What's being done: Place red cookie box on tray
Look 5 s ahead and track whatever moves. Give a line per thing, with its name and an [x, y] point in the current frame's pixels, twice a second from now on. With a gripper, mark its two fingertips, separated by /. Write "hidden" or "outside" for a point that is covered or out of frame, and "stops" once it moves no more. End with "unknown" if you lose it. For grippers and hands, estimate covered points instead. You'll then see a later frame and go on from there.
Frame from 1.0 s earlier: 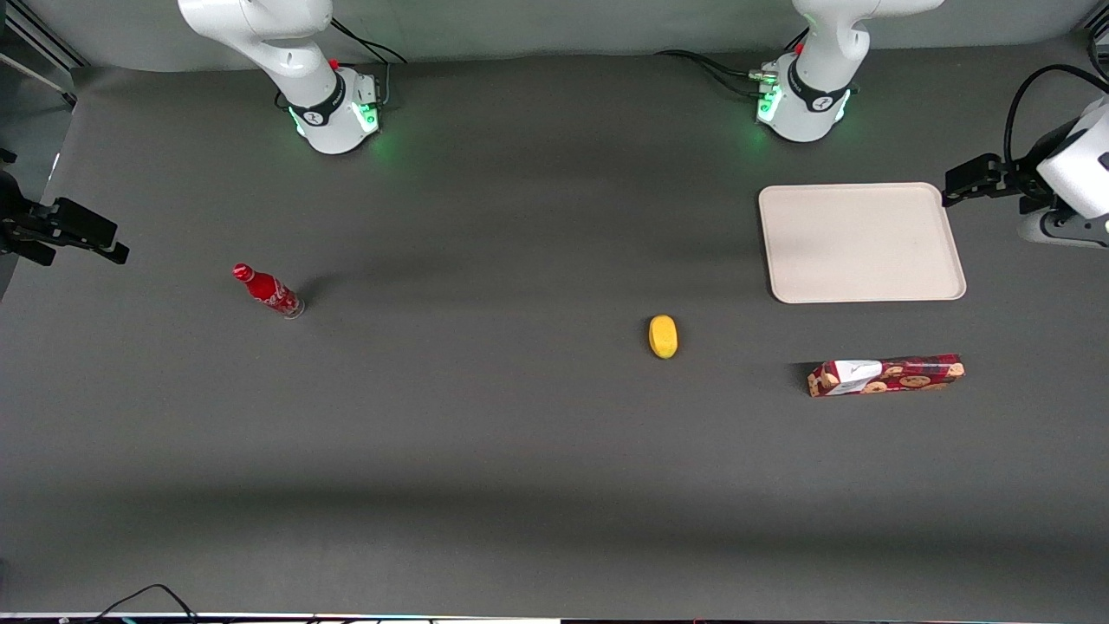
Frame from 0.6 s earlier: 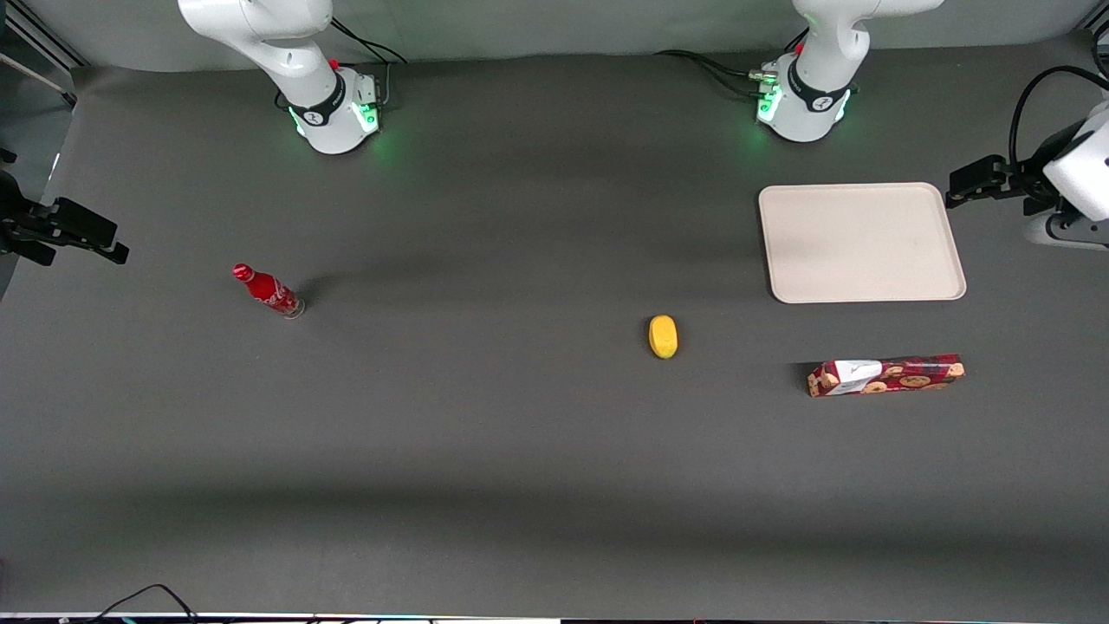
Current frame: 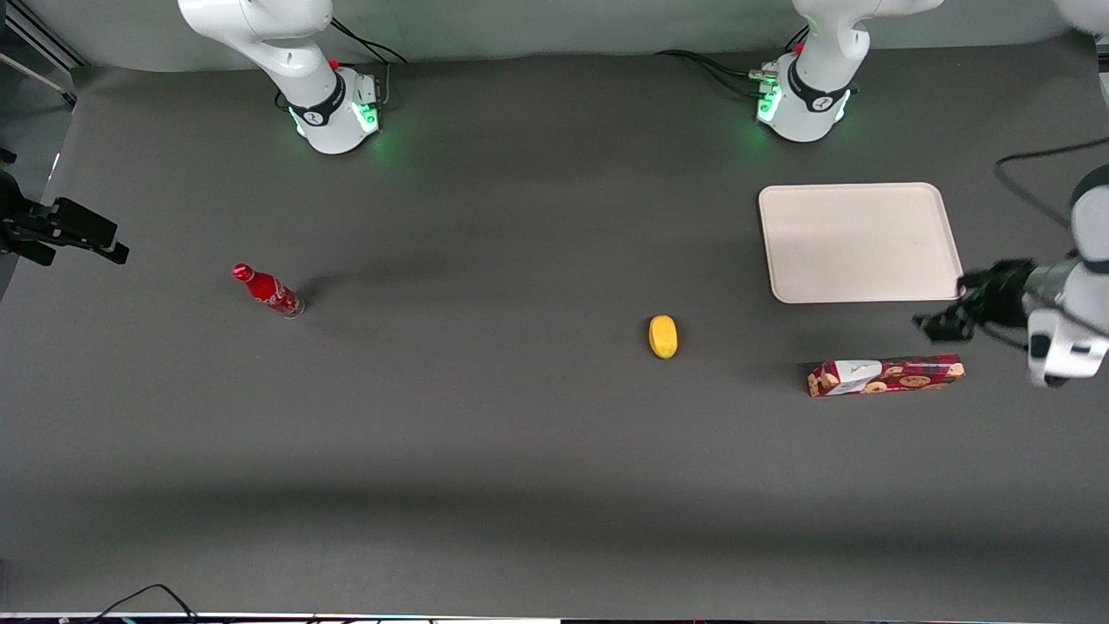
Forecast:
red cookie box: [885, 374] [885, 374] [885, 374] [893, 380] [937, 356] [1000, 275] [990, 222] [953, 223] [944, 229] stops
gripper: [920, 315]/[963, 281] [893, 401]/[912, 354] [859, 394]/[879, 355] [866, 384]/[870, 376] [915, 353]/[917, 350] [1013, 244]/[1017, 243] [995, 207]/[998, 206] [954, 209]/[959, 208] [959, 216]/[1001, 211] [1004, 219]/[1072, 220] [974, 213]/[1049, 221]

